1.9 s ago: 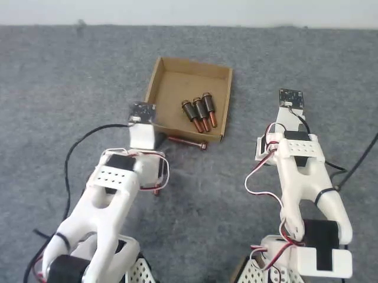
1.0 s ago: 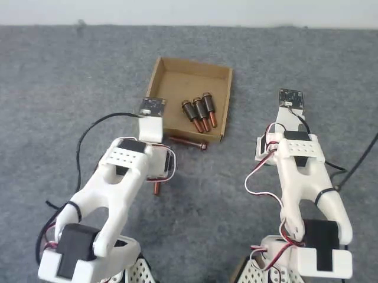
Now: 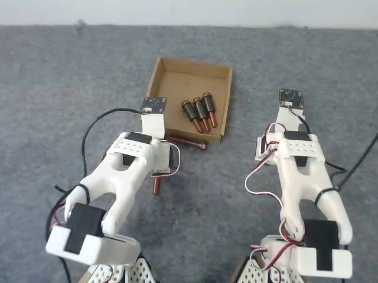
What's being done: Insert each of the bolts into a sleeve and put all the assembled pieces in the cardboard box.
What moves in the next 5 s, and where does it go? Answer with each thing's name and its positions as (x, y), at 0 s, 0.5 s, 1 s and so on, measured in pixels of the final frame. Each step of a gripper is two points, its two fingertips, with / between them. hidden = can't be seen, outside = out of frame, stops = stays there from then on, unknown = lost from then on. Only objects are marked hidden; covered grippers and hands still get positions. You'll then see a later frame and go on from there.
copper bolt: (158, 175) (151, 169) (123, 160) (112, 159) hidden hidden hidden hidden (108, 140) (111, 133) (133, 121)
black sleeve: hidden hidden hidden (256, 98) (250, 84) (227, 111) (227, 130) (205, 148) (188, 159) stops
left gripper: (155, 165)/(162, 165) (149, 159)/(155, 159) (118, 150)/(124, 149) (106, 149)/(112, 147) (104, 149)/(110, 147) (104, 149)/(110, 147) (104, 149)/(110, 147) (104, 149)/(110, 147) (102, 138)/(109, 136) (103, 121)/(111, 119) (123, 107)/(131, 105)
right gripper: (265, 154)/(275, 155) (265, 154)/(275, 155) (263, 140)/(273, 141) (253, 107)/(264, 106) (244, 84)/(256, 84) (221, 112)/(233, 108) (221, 130)/(233, 126) (199, 150)/(211, 144) (182, 160)/(194, 153) stops

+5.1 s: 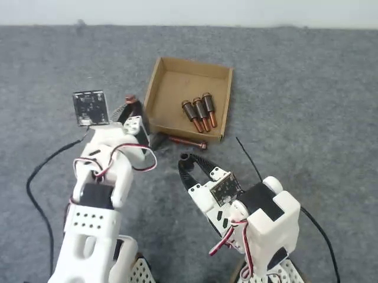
copper bolt: (138, 119) (167, 130) (170, 135) (174, 140) (175, 141) (176, 141) (178, 142) (179, 145) (181, 149) (183, 153) (184, 154)
left gripper: (128, 104)/(136, 102) (157, 119)/(165, 118) (160, 124)/(169, 124) (163, 129)/(172, 129) (164, 130)/(173, 131) (165, 130)/(174, 131) (166, 131)/(176, 132) (168, 134)/(178, 135) (170, 138)/(180, 139) (171, 141)/(181, 143) (172, 144)/(181, 146)

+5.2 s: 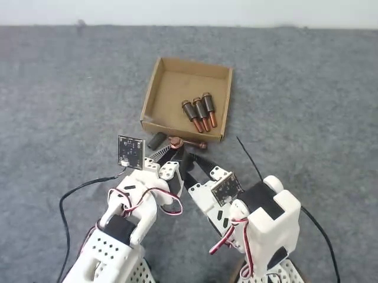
copper bolt: (184, 155) (189, 156) (190, 157) (193, 160) (195, 159) (197, 158) (212, 145) (235, 126) (230, 103) (225, 89) (223, 92)
black sleeve: (187, 161) (191, 159) (191, 158) (191, 158) (193, 157) (195, 155) (210, 142) (234, 121) (229, 98) (225, 82) (221, 85)
left gripper: (172, 145)/(181, 147) (173, 146)/(186, 148) (175, 147)/(188, 149) (165, 139)/(177, 142) (145, 141)/(154, 141) (123, 145)/(130, 143) (113, 154)/(118, 152) (110, 166)/(116, 167) stops
right gripper: (181, 162)/(192, 155) (184, 160)/(196, 153) (185, 159)/(197, 152) (185, 159)/(197, 152) (187, 158)/(198, 151) (189, 156)/(201, 150) (204, 142)/(216, 137) (228, 120)/(241, 117) (223, 96)/(235, 93) (218, 82)/(230, 79) (216, 87)/(227, 84)

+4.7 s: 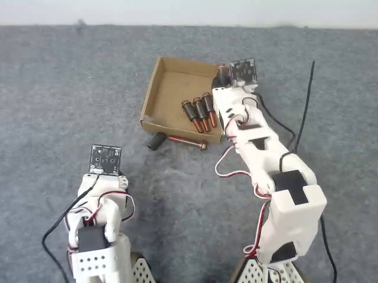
copper bolt: (224, 84) (222, 94) hidden hidden hidden hidden (221, 106) stops
black sleeve: (223, 77) (221, 88) hidden hidden hidden hidden (223, 99) stops
right gripper: (217, 79)/(229, 76) (216, 92)/(226, 90) (216, 101)/(229, 100) (214, 103)/(230, 104) (197, 116)/(211, 119) (179, 129)/(193, 133) (166, 137)/(179, 143) (159, 137)/(172, 144) (153, 137)/(166, 145) (155, 144)/(167, 151) (162, 156)/(174, 161)

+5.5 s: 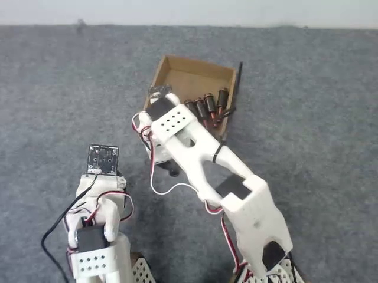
black sleeve: (175, 169) (203, 174) (230, 179) (247, 185) (253, 188) (255, 186) (259, 183) (262, 181) (262, 180) (262, 179) (265, 176)
left gripper: (110, 166)/(116, 167) (110, 166)/(116, 167) (110, 166)/(116, 167) (110, 166)/(116, 167) (110, 166)/(116, 167) (104, 164)/(110, 165) (95, 162)/(101, 163) (99, 160)/(106, 161) (124, 157)/(131, 162) (149, 154)/(156, 163) (174, 147)/(178, 160)
right gripper: (170, 167)/(180, 170) (198, 172)/(208, 174) (225, 177)/(236, 178) (241, 183)/(252, 184) (248, 186)/(258, 187) (250, 184)/(261, 186) (254, 181)/(265, 183) (256, 179)/(267, 181) (256, 178)/(267, 180) (256, 177)/(267, 179) (260, 174)/(270, 176)

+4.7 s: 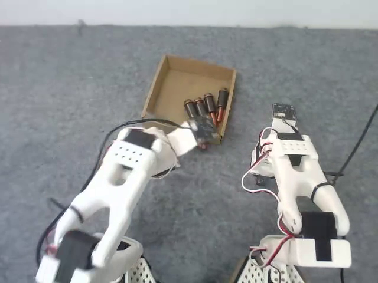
cardboard box: (190, 98) (190, 98) (190, 98) (191, 92) (192, 90) stops
copper bolt: (221, 106) (221, 106) (221, 106) (223, 97) stops
black sleeve: (223, 99) (223, 99) (223, 99) (224, 91) stops
copper bolt: (188, 143) hidden (188, 143) hidden hidden hidden hidden (148, 161) (117, 165) (112, 166) (112, 165)
black sleeve: (262, 179) (267, 175) (267, 173) (267, 173) (267, 172) (267, 172) (267, 172) (268, 170) (273, 162) hidden (279, 75)
assembled bolt and sleeve: (193, 115) (193, 115) (193, 115) hidden hidden hidden (194, 104) stops
assembled bolt and sleeve: (203, 114) (203, 114) (203, 114) (206, 107) (206, 105) stops
assembled bolt and sleeve: (211, 110) (211, 110) (211, 110) (213, 103) stops
left gripper: (159, 153)/(167, 164) (185, 142)/(185, 157) (190, 136)/(188, 151) (194, 132)/(194, 146) (194, 136)/(195, 144) (190, 140)/(194, 146) (180, 145)/(186, 149) (149, 150)/(155, 153) (114, 154)/(122, 155) (110, 154)/(117, 155) (109, 153)/(116, 154)
right gripper: (256, 177)/(267, 179) (262, 172)/(272, 174) (262, 171)/(272, 173) (262, 171)/(272, 173) (262, 170)/(272, 171) (262, 169)/(272, 171) (262, 169)/(272, 171) (264, 167)/(274, 169) (271, 150)/(281, 152) (275, 101)/(286, 104) (273, 73)/(285, 75)

